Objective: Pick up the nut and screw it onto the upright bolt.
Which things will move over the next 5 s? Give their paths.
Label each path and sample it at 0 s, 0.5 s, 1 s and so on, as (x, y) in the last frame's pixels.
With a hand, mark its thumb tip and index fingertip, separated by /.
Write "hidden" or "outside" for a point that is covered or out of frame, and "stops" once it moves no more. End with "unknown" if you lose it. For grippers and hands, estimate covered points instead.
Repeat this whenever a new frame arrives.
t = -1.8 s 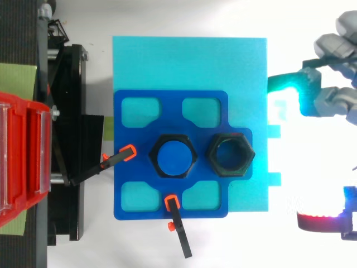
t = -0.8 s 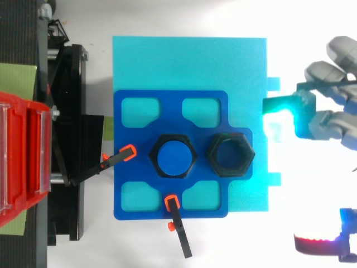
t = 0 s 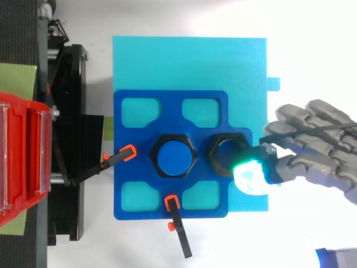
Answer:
five-fingered robot hand: (280, 267)/(239, 181) (276, 247)/(235, 165) (272, 218)/(234, 140) (266, 202)/(234, 128) (260, 186)/(235, 115) (255, 186)/(231, 113) (250, 186)/(229, 112) (249, 179)/(235, 105) (247, 187)/(235, 107) (244, 194)/(234, 111) (242, 198)/(235, 116)

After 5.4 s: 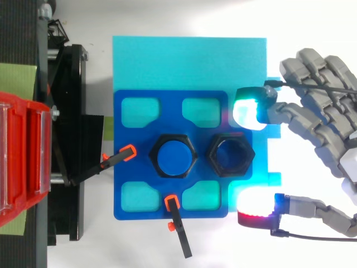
black hex nut: (230, 155) (231, 155) (231, 155) (231, 155) (231, 155) (232, 158) (232, 161) (229, 166) (228, 169) (231, 173) (234, 177)
five-fingered robot hand: (243, 200)/(238, 118) (238, 202)/(235, 122) (233, 204)/(232, 125) (232, 201)/(231, 124) (232, 200)/(231, 125) (233, 196)/(233, 129) (234, 193)/(236, 134) (232, 198)/(234, 139) (231, 202)/(234, 142) (237, 207)/(236, 144) (243, 213)/(238, 146)

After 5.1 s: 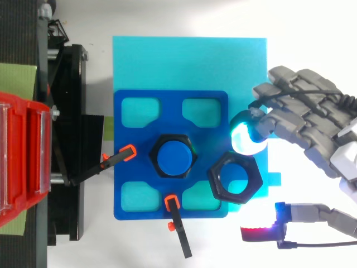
black hex nut: (235, 178) (221, 171) (208, 164) (193, 162) (172, 176) (172, 174) (173, 162) (174, 157) (172, 161) (169, 164) (167, 166)
five-fingered robot hand: (244, 214)/(239, 147) (234, 209)/(223, 136) (223, 204)/(208, 126) (211, 201)/(191, 121) (192, 209)/(170, 141) (192, 206)/(169, 138) (193, 192)/(169, 126) (194, 188)/(170, 123) (192, 190)/(168, 126) (189, 193)/(165, 131) (188, 194)/(163, 134)

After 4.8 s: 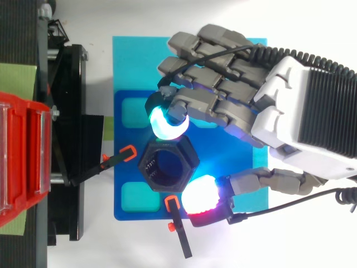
black hex nut: (167, 166) (166, 167) (168, 163) (170, 161) (170, 161) (170, 161) (170, 161) (170, 161) (170, 161) (172, 160) (173, 160)
five-fingered robot hand: (188, 194)/(163, 133) (188, 194)/(163, 135) (190, 190)/(165, 130) (192, 187)/(168, 127) (193, 186)/(171, 125) (193, 184)/(173, 123) (194, 184)/(173, 122) (194, 184)/(173, 122) (194, 183)/(174, 122) (195, 181)/(174, 124) (195, 179)/(175, 125)

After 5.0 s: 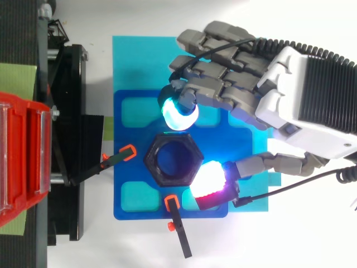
five-fingered robot hand: (195, 179)/(175, 125) (196, 176)/(170, 123) (197, 181)/(163, 119) (194, 208)/(144, 121) (186, 198)/(148, 134) (185, 197)/(151, 137) (186, 189)/(158, 134) (205, 190)/(180, 134) (225, 191)/(202, 134) (252, 198)/(200, 111) (212, 233)/(133, 139)

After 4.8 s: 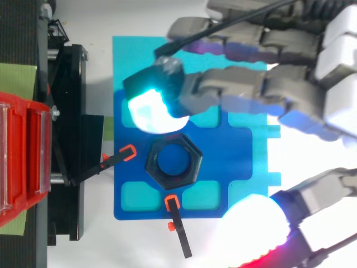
five-fingered robot hand: (228, 233)/(145, 125) (188, 233)/(114, 160) (187, 220)/(127, 156) (186, 216)/(133, 156) (186, 205)/(147, 150) (193, 182)/(167, 133) (210, 150)/(202, 113) (281, 129)/(222, 52) (233, 149)/(157, 60) (204, 181)/(129, 97) (187, 214)/(116, 137)

